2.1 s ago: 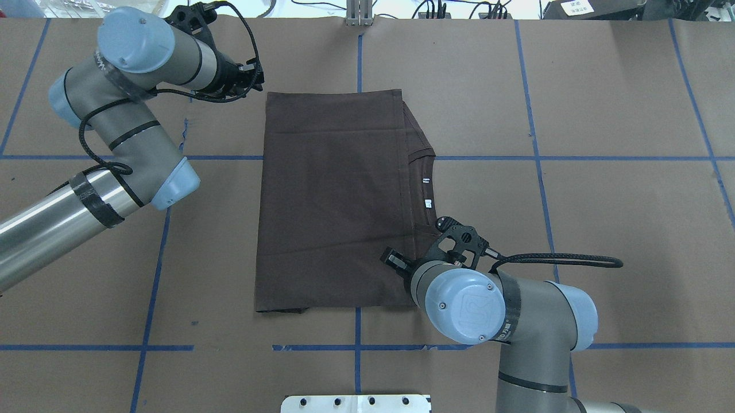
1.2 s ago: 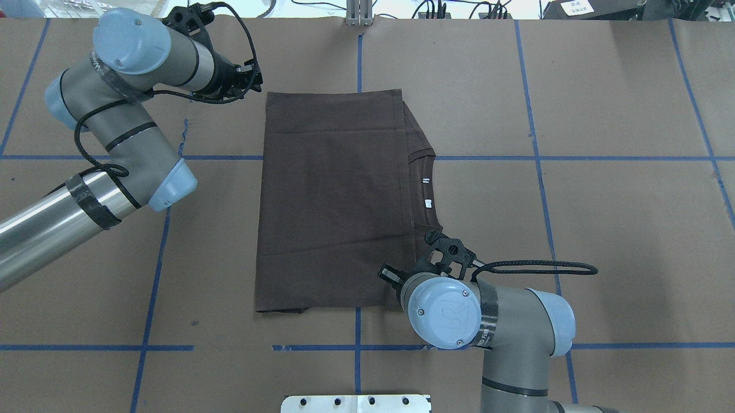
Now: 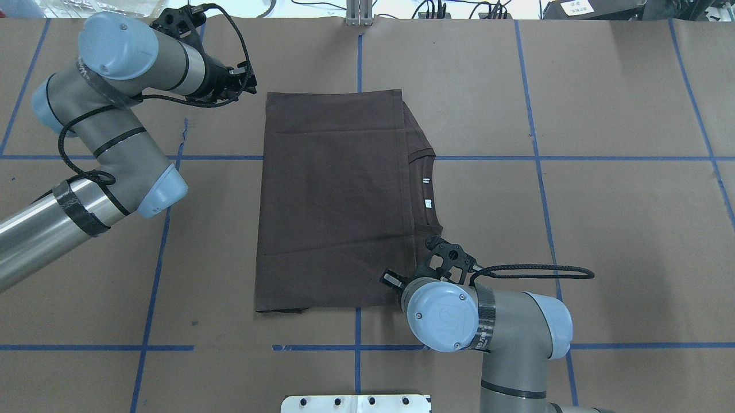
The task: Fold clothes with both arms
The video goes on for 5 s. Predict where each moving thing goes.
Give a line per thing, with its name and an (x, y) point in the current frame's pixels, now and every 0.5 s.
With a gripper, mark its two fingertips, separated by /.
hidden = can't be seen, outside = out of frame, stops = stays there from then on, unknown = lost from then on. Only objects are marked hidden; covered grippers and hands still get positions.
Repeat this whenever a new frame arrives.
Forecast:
dark brown T-shirt: (345, 201) (345, 201) (345, 201) (345, 202) (347, 206) (351, 215) (354, 218) (354, 218) (354, 218) (354, 220) (356, 235)
robot's left gripper: (237, 97)/(253, 90) (237, 97)/(253, 90) (237, 97)/(253, 90) (237, 97)/(253, 90) (232, 120)/(251, 112) (265, 216)/(286, 203) (274, 304)/(297, 288) (267, 326)/(292, 311) (263, 329)/(287, 315) (273, 326)/(280, 322) (277, 333)/(278, 333)
robot's right gripper: (400, 284)/(424, 299) (401, 282)/(424, 296) (403, 284)/(417, 293) (409, 286)/(410, 287) (412, 288)/(413, 289) (415, 294)/(417, 295) (417, 297)/(419, 298) (417, 297)/(419, 298) (416, 297)/(418, 298) (415, 297)/(417, 298) (418, 311)/(420, 312)

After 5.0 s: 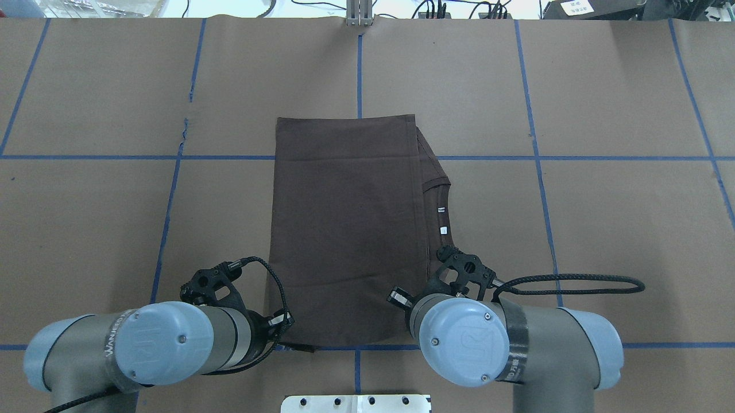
dark brown T-shirt: (355, 233) (363, 226) (365, 202) (363, 188) (358, 174) stops
robot's left gripper: (277, 332)/(278, 332) (283, 290)/(283, 289) (278, 196)/(279, 195) (290, 146)/(291, 145) (268, 104)/(278, 100) (238, 96)/(266, 85) (136, 75)/(165, 70) outside outside outside outside
robot's right gripper: (418, 308)/(420, 309) (426, 282)/(428, 283) (414, 197)/(415, 198) (404, 153)/(405, 154) (398, 101)/(404, 105) (414, 62)/(445, 85) (553, 40)/(594, 58) (707, 55)/outside outside outside outside

